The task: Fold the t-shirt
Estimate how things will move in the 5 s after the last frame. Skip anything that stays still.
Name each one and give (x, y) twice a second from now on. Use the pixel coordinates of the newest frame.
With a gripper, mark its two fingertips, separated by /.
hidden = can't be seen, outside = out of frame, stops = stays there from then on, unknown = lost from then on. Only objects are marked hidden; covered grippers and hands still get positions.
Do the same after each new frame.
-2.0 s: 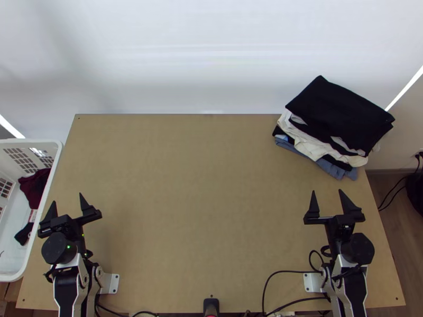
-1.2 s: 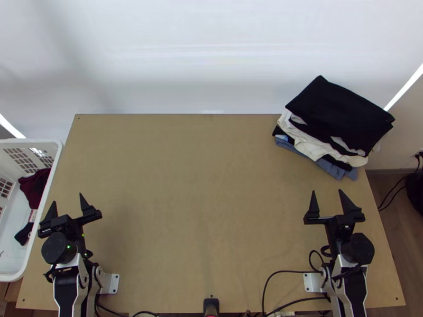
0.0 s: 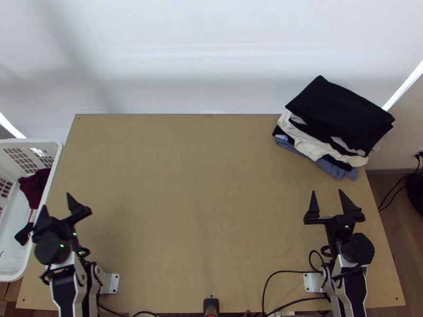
black t-shirt with colorful print: (25, 233) (25, 233) (25, 233) (26, 228) (27, 223) (28, 218) (25, 203) (22, 187) (18, 172) (77, 171) (130, 173)
robot's left gripper: (58, 197)/(58, 197) (8, 171)/(8, 171) outside (20, 195)/(20, 195) (33, 193)/(33, 193) (48, 192)/(48, 192) (23, 187)/(23, 187) outside outside outside (150, 97)/(183, 106)

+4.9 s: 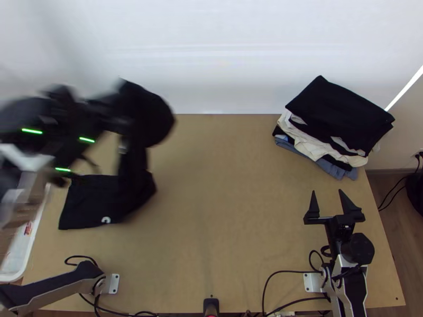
black t-shirt with colorful print: (124, 170) (151, 184) (188, 193) (195, 193) (192, 190) stops
robot's left gripper: (127, 86)/(149, 90) (224, 130)/(252, 146) (286, 161)/(310, 181) (313, 169)/(313, 169) (266, 99)/(266, 99) (324, 164)/(324, 164) (240, 115)/(240, 115) (164, 145)/(164, 145) (121, 169)/(121, 169) (109, 177)/(109, 177) (105, 175)/(105, 175)
robot's right gripper: (327, 189)/(327, 189) (327, 189)/(327, 189) (327, 189)/(327, 189) (327, 189)/(327, 189) (327, 189)/(327, 189) (327, 189)/(327, 189) (327, 189)/(327, 189) (327, 189)/(327, 189) (312, 191)/(312, 191) (305, 194)/(305, 194) (292, 181)/(292, 181)

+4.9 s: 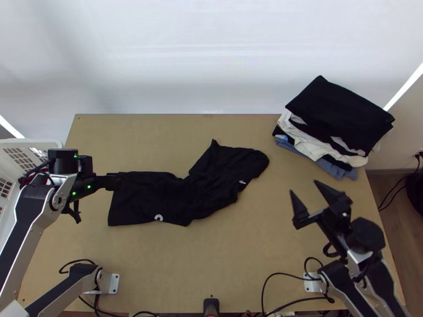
robot's left gripper: (107, 176)/(107, 176) (97, 179)/(97, 179) (96, 180)/(96, 180) (99, 182)/(99, 182) (99, 181)/(99, 181) (99, 179)/(99, 179) (99, 180)/(99, 180) (99, 180)/(99, 180) (102, 180)/(102, 180) (109, 176)/(109, 176) (115, 177)/(115, 177)
robot's right gripper: (302, 184)/(302, 184) (244, 206)/(244, 206) (215, 214)/(215, 214) (200, 210)/(200, 210) (191, 209)/(191, 209) (189, 208)/(189, 208) (190, 206)/(190, 206) (194, 194)/(194, 194) (215, 161)/(215, 161) (236, 146)/(236, 146) (242, 142)/(242, 142)

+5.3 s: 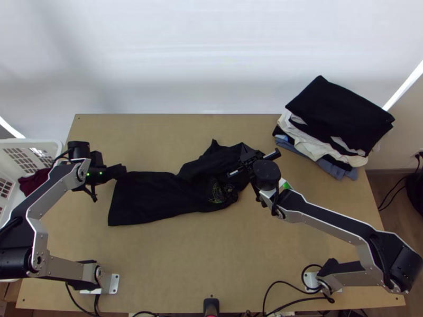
black t-shirt with colorful print: (189, 184) (190, 184) (190, 183) (191, 183) (192, 172) (195, 145) (196, 152) (197, 164) stops
robot's left gripper: (119, 174)/(119, 174) (122, 168)/(122, 168) (121, 174)/(121, 174) (124, 176)/(124, 176) (110, 152)/(110, 152) (52, 116)/(78, 106) (96, 179)/(119, 172) (121, 205)/(129, 205) (116, 198)/(116, 198) (115, 196)/(115, 196) (126, 204)/(126, 204)
robot's right gripper: (243, 141)/(243, 141) (251, 137)/(251, 137) (254, 140)/(254, 140) (254, 140)/(254, 140) (268, 124)/(268, 124) (290, 84)/(290, 84) (291, 96)/(291, 96) (291, 96)/(291, 96) (290, 97)/(290, 97) (289, 101)/(289, 101) (290, 101)/(290, 101)

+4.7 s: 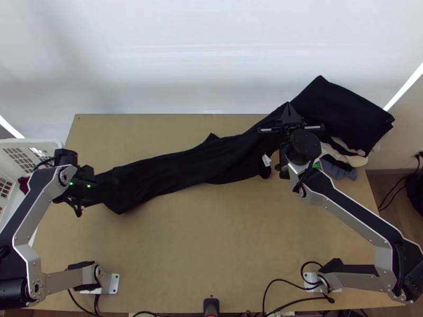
black t-shirt with colorful print: (196, 165) (195, 166) (195, 166) (195, 166) (195, 167) (195, 167) (194, 167) (188, 159) (181, 146) (180, 126) (197, 147)
robot's left gripper: (116, 195)/(116, 195) (124, 205)/(124, 205) (120, 211)/(120, 211) (113, 190)/(113, 190) (109, 178)/(109, 178) (111, 173)/(111, 173) (116, 175)/(116, 175) (113, 162)/(113, 162) (69, 127)/(88, 111) (29, 100)/(47, 80) (79, 159)/(97, 144)
robot's right gripper: (289, 101)/(289, 101) (290, 101)/(290, 101) (290, 104)/(290, 104) (290, 104)/(290, 104) (289, 105)/(289, 105) (289, 105)/(289, 105) (288, 107)/(288, 107) (292, 105)/(292, 105) (301, 85)/(301, 85) (328, 42)/(328, 42) (288, 91)/(288, 91)

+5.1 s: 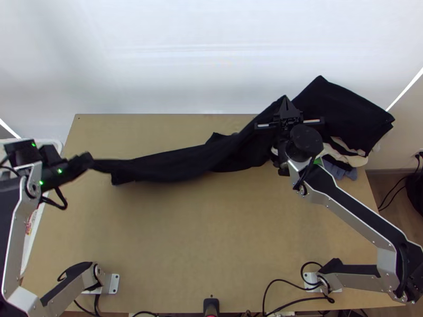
black t-shirt with colorful print: (202, 153) (202, 147) (189, 115) (181, 88) (196, 78) (208, 110) (208, 190) (204, 229) (200, 215) (195, 193) (191, 172)
robot's left gripper: (83, 167)/(102, 154) (69, 148)/(89, 135) (28, 92)/(37, 87) outside/(1, 33) outside outside outside (53, 175)/(71, 157) (75, 155)/(91, 138) (72, 130)/(87, 113) (77, 111)/(92, 95)
robot's right gripper: (286, 94)/(286, 94) (293, 83)/(293, 83) (304, 63)/(304, 63) (352, 10)/(352, 10) outside outside outside (335, 138)/(335, 138) (299, 134)/(299, 134) (283, 106)/(283, 106) (279, 87)/(279, 87)

